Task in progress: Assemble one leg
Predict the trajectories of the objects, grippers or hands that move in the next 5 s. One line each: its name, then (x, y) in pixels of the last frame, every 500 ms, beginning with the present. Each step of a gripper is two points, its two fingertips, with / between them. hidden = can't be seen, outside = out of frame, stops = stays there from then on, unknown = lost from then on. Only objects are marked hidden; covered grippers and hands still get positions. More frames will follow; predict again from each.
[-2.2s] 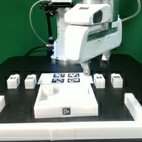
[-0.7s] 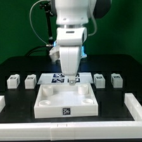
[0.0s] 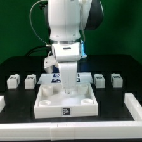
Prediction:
white square tabletop: (66, 100) (69, 103) (68, 103) (91, 107) (101, 110) (102, 110) stops
gripper: (68, 94)/(67, 85) (67, 90)/(67, 89) (67, 90)/(67, 89) (87, 94)/(87, 94) (97, 97)/(96, 97) (97, 101)/(95, 94) (97, 103)/(95, 92) (97, 90)/(98, 81) (112, 76)/(125, 70) (112, 74)/(132, 71) (109, 74)/(128, 72)

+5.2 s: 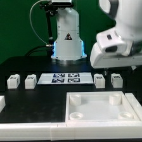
white table leg with tags: (117, 81) (117, 80) (117, 80) (118, 80) (116, 62) (118, 59) (121, 59) (122, 67) (125, 88) (130, 95) (129, 95)
gripper: (110, 74)/(129, 73) (111, 80)/(129, 79) (114, 80)/(126, 79) (116, 80)/(124, 79) (113, 61)/(122, 60) (116, 55)/(125, 54) (119, 51)/(130, 49) (117, 53)/(129, 52) (117, 80)/(130, 79) (122, 85)/(134, 83) (121, 85)/(133, 83)

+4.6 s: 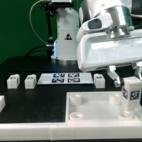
white table leg with tags: (131, 95) (129, 96) (128, 102) (127, 102) (126, 101) (126, 101) (126, 101) (127, 101) (128, 102) stops
gripper: (123, 85)/(135, 83) (120, 85)/(132, 83) (119, 93)/(131, 91) (119, 94)/(131, 91) (112, 95)/(137, 91) (111, 86)/(137, 81) (117, 89)/outside (115, 96)/(138, 90) (121, 94)/(135, 93) (126, 92)/(136, 97) (125, 91)/(141, 99)

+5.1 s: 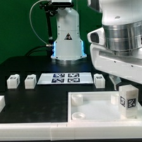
gripper: (121, 91)/outside (115, 96)/outside (116, 99)/outside (123, 99)/(136, 97) (120, 98)/(134, 98) (121, 96)/(132, 99) (125, 95)/(129, 100) (122, 94)/outside (112, 98)/outside (122, 97)/(135, 97) (122, 96)/(132, 100)

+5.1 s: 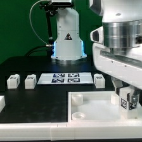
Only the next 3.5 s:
gripper: (123, 95)/(130, 100) (125, 95)/(131, 100) (118, 94)/outside (117, 98)/outside (124, 97)/(137, 100) (126, 96)/(133, 101) (132, 96)/(131, 102) (132, 94)/(131, 105)

